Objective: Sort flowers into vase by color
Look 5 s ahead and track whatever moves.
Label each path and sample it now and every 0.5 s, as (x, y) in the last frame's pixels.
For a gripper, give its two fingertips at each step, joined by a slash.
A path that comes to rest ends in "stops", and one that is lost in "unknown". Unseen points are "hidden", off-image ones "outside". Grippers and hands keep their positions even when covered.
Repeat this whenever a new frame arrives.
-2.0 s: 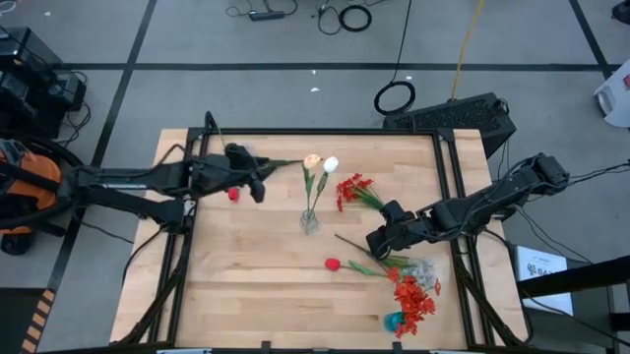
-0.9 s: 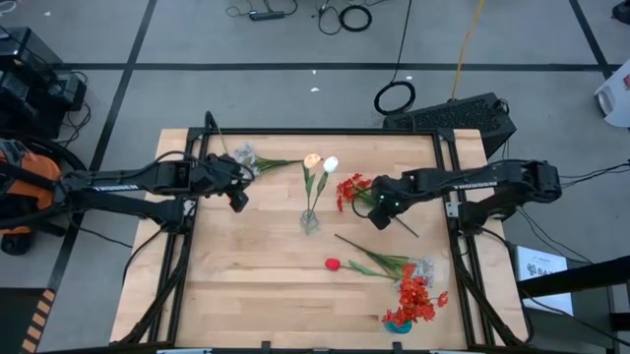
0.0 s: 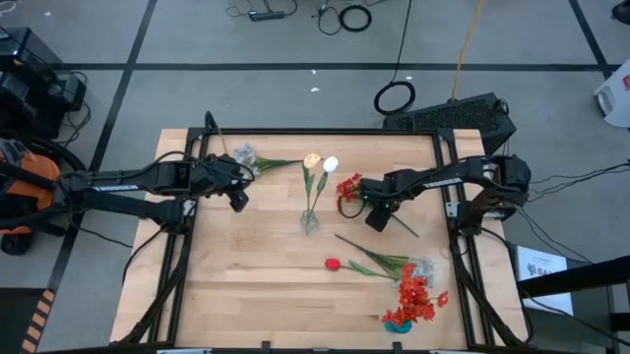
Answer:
red flower bunch: (366, 197) (365, 193) (390, 188) (415, 184) (447, 233) (451, 284) (448, 335) (435, 324) (421, 314) (427, 318) (412, 325)
robot's left gripper: (244, 175)/(250, 183) (246, 180)/(252, 188) (246, 182)/(252, 190) (246, 182)/(252, 190) (246, 182)/(252, 190) (247, 182)/(252, 190) (250, 187)/(255, 195) stops
robot's right gripper: (381, 214)/(385, 207) (380, 209)/(381, 209) (390, 199)/(390, 199) (399, 212)/(399, 212) (419, 255)/(419, 255) (441, 308)/(441, 308) (425, 335)/(425, 335) (413, 317)/(413, 317) (411, 313)/(411, 313) (411, 312)/(411, 312) (403, 320)/(403, 319)

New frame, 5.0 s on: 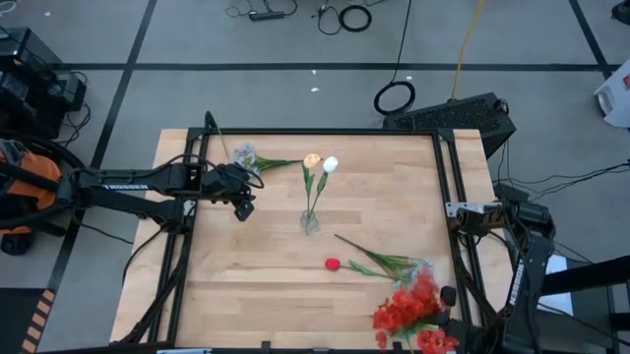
red flower bunch: (412, 325) (407, 325) (376, 287) (346, 249) (345, 230) (350, 230) (373, 209) stops
red flower bunch: (411, 300) (331, 265) (327, 275) (324, 284) stops
teal vase: (400, 317) (378, 289) (378, 296) stops
robot's left gripper: (250, 189)/(255, 197) (250, 190)/(256, 198) (255, 189)/(260, 196) (257, 199)/(261, 207) (257, 211)/(260, 220) (256, 215)/(259, 225) (257, 213)/(260, 223) (258, 214)/(261, 223) (269, 239)/(271, 249) (275, 257)/(277, 267) (275, 257)/(277, 267)
robot's right gripper: (403, 320)/(403, 319) (400, 318)/(400, 316) (380, 287)/(380, 286) (364, 258)/(364, 257) (372, 234)/(372, 234) (376, 236)/(376, 235) (390, 227)/(391, 226) (390, 228)/(399, 221) (380, 230)/(384, 223) (360, 272)/(361, 270) (359, 295)/(364, 281)

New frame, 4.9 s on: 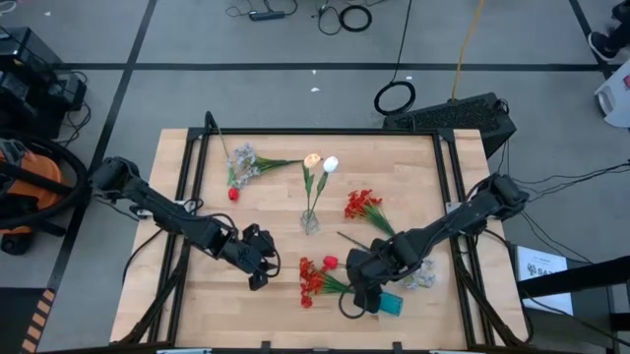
red flower bunch: (323, 282) (323, 282) (321, 282) (313, 282) (305, 278) (299, 259) (294, 241) (303, 241) (315, 255) (318, 267) (322, 273)
teal vase: (379, 299) (379, 299) (377, 299) (369, 298) (360, 296) (348, 286) (337, 276) (329, 279) (329, 283) (329, 288) (330, 295)
robot's left gripper: (275, 257)/(277, 267) (275, 257)/(277, 267) (277, 257)/(278, 267) (278, 257)/(279, 268) (269, 257)/(270, 268) (263, 239)/(264, 250) (259, 229)/(259, 241) (248, 202)/(247, 216) (249, 200)/(247, 213) (255, 204)/(254, 217) (268, 216)/(269, 228)
robot's right gripper: (363, 289)/(366, 278) (360, 309)/(366, 283) (371, 313)/(375, 286) (364, 311)/(369, 295) (346, 302)/(352, 287) (332, 290)/(340, 276) (323, 274)/(333, 261) (315, 277)/(327, 265) (319, 282)/(331, 271) (318, 292)/(330, 277) (320, 300)/(332, 283)

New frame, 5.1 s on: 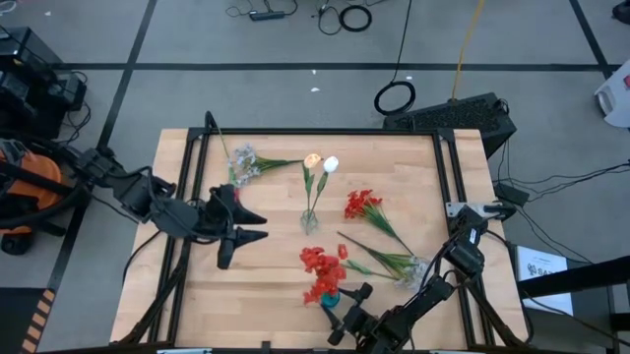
red flower bunch: (370, 213) (370, 213) (370, 213) (370, 213) (370, 213) (370, 213) (370, 213) (370, 213) (370, 213) (371, 208) (374, 188)
robot's left gripper: (268, 220)/(269, 233) (268, 225)/(268, 239) (262, 224)/(263, 237) (258, 222)/(260, 235) (243, 224)/(245, 237) (253, 247)/(251, 259) (257, 239)/(258, 250) stops
robot's right gripper: (320, 302)/(332, 285) (319, 308)/(329, 288) (321, 313)/(333, 287) (364, 317)/(374, 290) (363, 323)/(375, 298) (381, 271)/(402, 256) (388, 227)/(403, 207) (388, 239)/(400, 220) (386, 238)/(397, 221) (386, 233)/(388, 231) (380, 205)/(380, 205)

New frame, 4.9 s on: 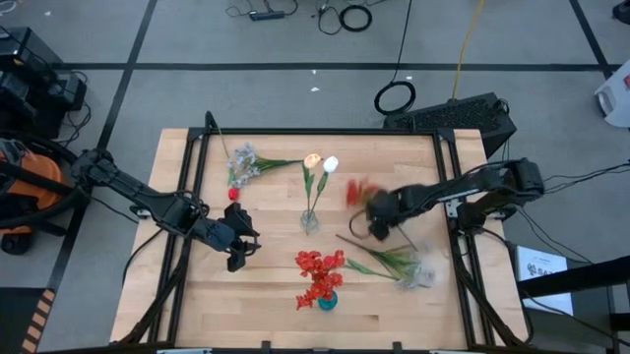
red flower bunch: (372, 205) (377, 182) (376, 248) (359, 276) (345, 285) (333, 291) (327, 299) (330, 301) (334, 309) stops
robot's right gripper: (388, 219)/(388, 219) (382, 182)/(382, 182) (358, 255)/(358, 255) (342, 281)/(342, 281) (333, 282)/(333, 282) (327, 286)/(327, 286) (321, 292)/(323, 289) (315, 301)/(319, 294) (322, 309)/(325, 299) (337, 307)/(340, 298) (388, 261)/(393, 255)

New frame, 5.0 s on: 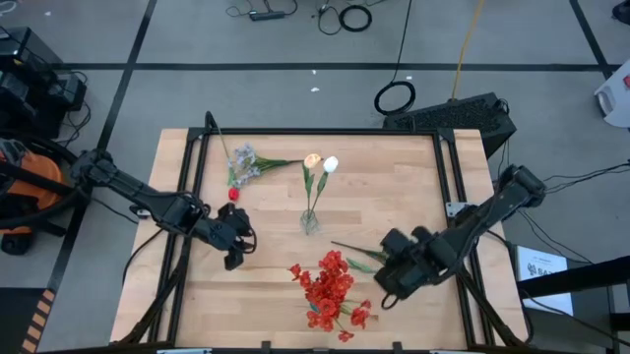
red tulip: (229, 171) (229, 171) (229, 171) (229, 171) (229, 171) (229, 171) (229, 171) (229, 171) (232, 179) (242, 216) (274, 228)
robot's left gripper: (252, 236)/(254, 247) (257, 217)/(261, 225) (255, 193)/(263, 196) (252, 183)/(260, 187) (237, 174)/(242, 181) (237, 176)/(238, 185) (232, 168)/(227, 176) (233, 174)/(228, 182) (233, 190)/(232, 193) (246, 220)/(246, 220) (284, 222)/(284, 222)
robot's right gripper: (388, 261)/(393, 255) (392, 237)/(394, 234) (380, 222)/(382, 220) (379, 220)/(380, 217) (378, 210)/(381, 208) (379, 200)/(382, 199) stops

